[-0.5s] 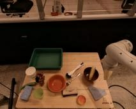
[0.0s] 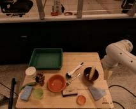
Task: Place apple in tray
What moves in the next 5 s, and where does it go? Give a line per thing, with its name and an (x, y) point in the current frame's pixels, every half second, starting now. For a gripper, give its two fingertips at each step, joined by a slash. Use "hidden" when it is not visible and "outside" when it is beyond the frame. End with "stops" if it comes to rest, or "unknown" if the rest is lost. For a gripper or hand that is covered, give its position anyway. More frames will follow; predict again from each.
robot's right gripper: (106, 79)/(102, 64) (106, 79)/(102, 64) (106, 79)/(102, 64) (106, 83)/(100, 68) (106, 87)/(99, 71) (105, 89)/(97, 73) (105, 93)/(96, 77) (104, 95)/(94, 79) (103, 98)/(92, 83) (101, 101)/(90, 85) (99, 103)/(87, 88)

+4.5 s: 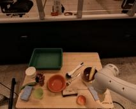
robot's right gripper: (101, 101)/(90, 85) (99, 103)/(87, 88) (97, 104)/(84, 89) (95, 105)/(82, 91) (94, 105)/(81, 91) (92, 105)/(79, 92) (91, 105)/(78, 92) (90, 105)/(78, 92) stops

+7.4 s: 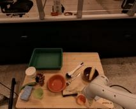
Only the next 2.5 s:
red and yellow apple: (81, 100) (81, 100) (81, 100) (81, 97) (82, 91) (82, 86)
robot's right gripper: (90, 105)/(77, 92) (89, 105)/(77, 94) (85, 101)/(80, 97) (83, 98)/(82, 97) (83, 90)/(82, 89) (81, 84)/(81, 83)

